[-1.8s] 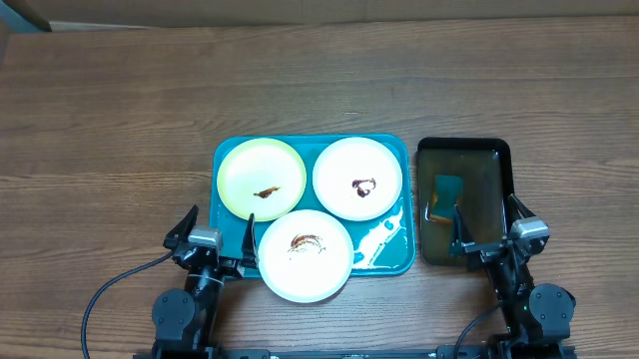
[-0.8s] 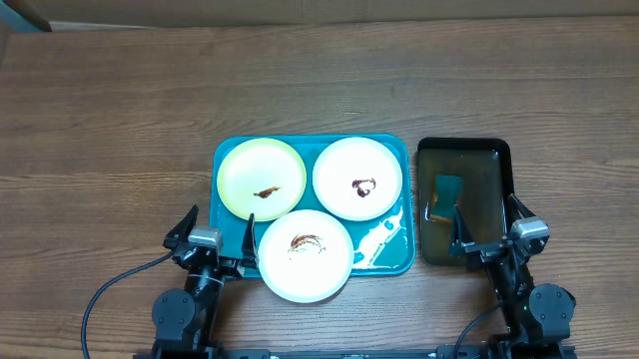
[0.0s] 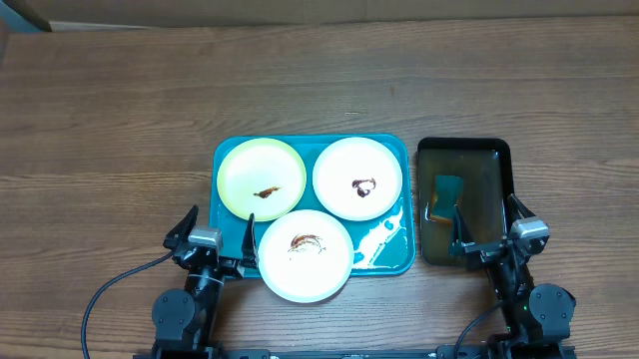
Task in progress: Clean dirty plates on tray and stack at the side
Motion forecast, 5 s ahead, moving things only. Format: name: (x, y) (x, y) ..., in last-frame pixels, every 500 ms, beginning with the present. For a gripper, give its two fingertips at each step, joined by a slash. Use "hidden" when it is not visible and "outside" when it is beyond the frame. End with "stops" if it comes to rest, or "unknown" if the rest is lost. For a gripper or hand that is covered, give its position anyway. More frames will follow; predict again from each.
robot's left gripper: (197, 209)/(249, 216) (197, 209)/(249, 216) (196, 220)/(248, 226) (197, 216)/(250, 220) (218, 227)/(267, 226) (231, 241)/(268, 236) (240, 250)/(268, 245) (257, 257)/(272, 257) (267, 254)/(267, 254) stops
robot's right gripper: (457, 207)/(511, 198) (457, 207)/(511, 198) (459, 211)/(508, 209) (468, 198)/(517, 205) (453, 178)/(502, 188) (447, 177)/(494, 186) (447, 177)/(494, 186) (447, 177)/(494, 186) (452, 175)/(489, 182) (450, 184)/(478, 191) (439, 195)/(466, 200)

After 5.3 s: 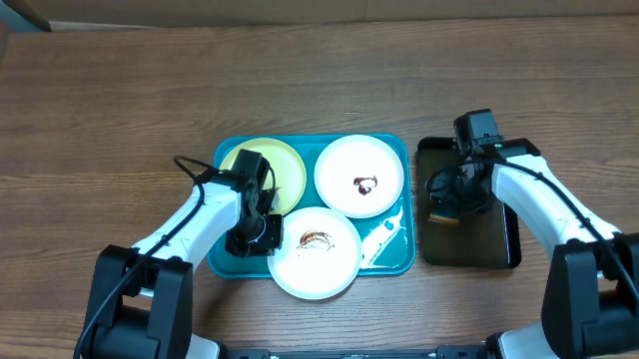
green and yellow sponge: (446, 200) (444, 200) (446, 199) (448, 198) (449, 199) (449, 205) (452, 187) (386, 206) (319, 231) (310, 240) (307, 244)
robot's right gripper: (438, 197)/(463, 203) (440, 199)/(458, 203) (448, 204)/(458, 206) (452, 208)/(453, 208) (462, 184)/(462, 184) (459, 204)/(459, 204) (463, 192)/(463, 192) (390, 202)/(390, 202) (319, 236)/(319, 236) (310, 242)/(310, 242) (304, 246)/(304, 246)

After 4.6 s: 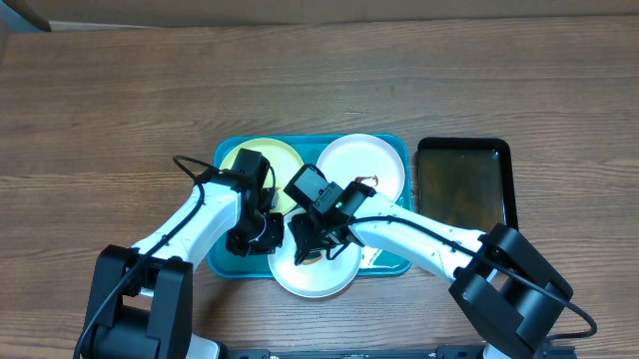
green and yellow sponge: (309, 242) (306, 245) (313, 242) (328, 239) (337, 240) (341, 231) (335, 231) (345, 240) (328, 234) (333, 233) (348, 223)
robot's right gripper: (312, 241)/(312, 241) (305, 245)/(305, 245) (311, 244)/(311, 244) (353, 234)/(353, 234) (327, 241)/(327, 241) (366, 239)/(366, 238) (326, 227)/(327, 226) (356, 241)/(357, 240) (330, 228)/(330, 227) (332, 259)/(332, 259) (348, 228)/(348, 228)

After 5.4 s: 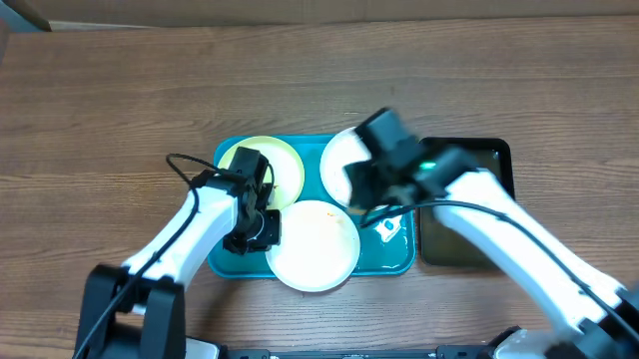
white plate with brown smear: (313, 245) (291, 219) (295, 204) (300, 189) (294, 173) (272, 155) (228, 159) (169, 177) (143, 191) (153, 193) (148, 193)
green and yellow sponge: (361, 193) (448, 186) (456, 188) (464, 190) (468, 190) (466, 187) (463, 185) (459, 182) (466, 177) (467, 174) (460, 186)
robot's left gripper: (266, 246)/(266, 246) (242, 219)/(242, 219) (237, 190)/(237, 190) (262, 184)/(262, 185) (267, 180)/(267, 180) (251, 178)/(251, 178) (150, 174)/(150, 174) (114, 198)/(114, 198) (99, 218)/(106, 211) (120, 210)/(139, 188) (202, 198)/(229, 187)
robot's right gripper: (368, 190)/(368, 190) (460, 184)/(460, 184) (479, 185)/(480, 185) (481, 186)/(481, 186) (481, 187)/(481, 187) (480, 186)/(480, 186) (477, 182)/(477, 182) (468, 176)/(468, 176) (475, 175)/(475, 175) (475, 177)/(475, 177) (468, 191)/(468, 191)

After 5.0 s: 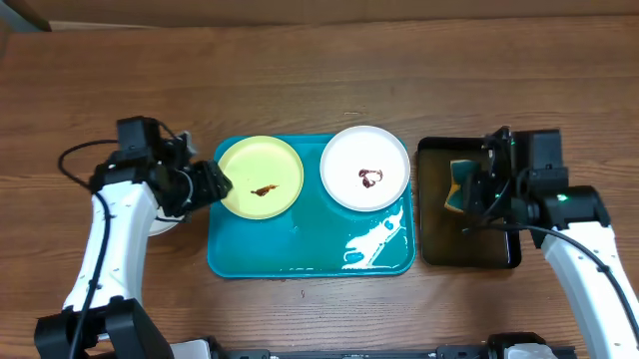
yellow-green plate: (260, 177) (260, 177) (260, 177) (260, 177) (260, 177) (260, 177) (260, 177) (260, 177) (272, 186) (284, 208) (287, 214)
green and yellow sponge: (460, 186) (449, 216) (449, 201) (450, 205) (454, 192) (457, 177) (457, 183) (458, 186) (458, 188) (461, 190) (453, 206)
robot's left gripper: (202, 198)/(229, 187) (223, 204)/(250, 197) (223, 206)/(249, 200) (218, 208)/(246, 202) (212, 209)/(241, 203) (199, 172)/(231, 167) (202, 151)/(237, 152) (215, 153)/(246, 156) (229, 181)/(245, 183) (243, 210)/(243, 210) (242, 222)/(243, 222)
robot's right gripper: (468, 191)/(468, 191) (455, 214)/(455, 214) (453, 204)/(454, 204) (457, 202)/(459, 202) (455, 209)/(459, 211) (462, 181)/(468, 183) (462, 186)/(468, 188) (462, 190)/(468, 191) (462, 191)/(468, 193) (463, 193)/(469, 195) (458, 206)/(462, 207)

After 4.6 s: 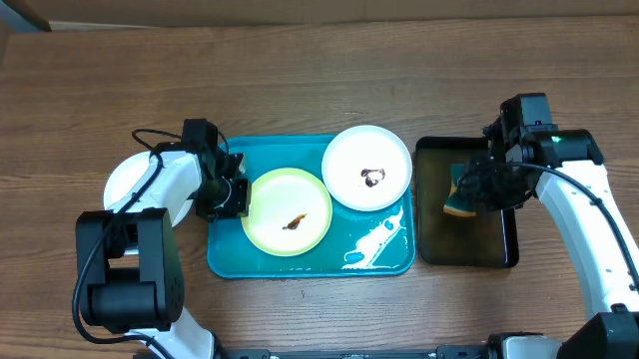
green and yellow sponge: (461, 190) (450, 210) (447, 197) (445, 177) (349, 196) (307, 210) (291, 221) (287, 230) (283, 233) (289, 231) (293, 229)
robot's right gripper: (466, 193)/(472, 194) (454, 212)/(460, 214) (455, 222)/(455, 222) (450, 181)/(450, 181) (349, 198)/(349, 198) (306, 222)/(306, 222) (307, 217)/(307, 217) (295, 240)/(295, 240) (298, 223)/(298, 223) (320, 217)/(320, 217) (297, 227)/(298, 227)

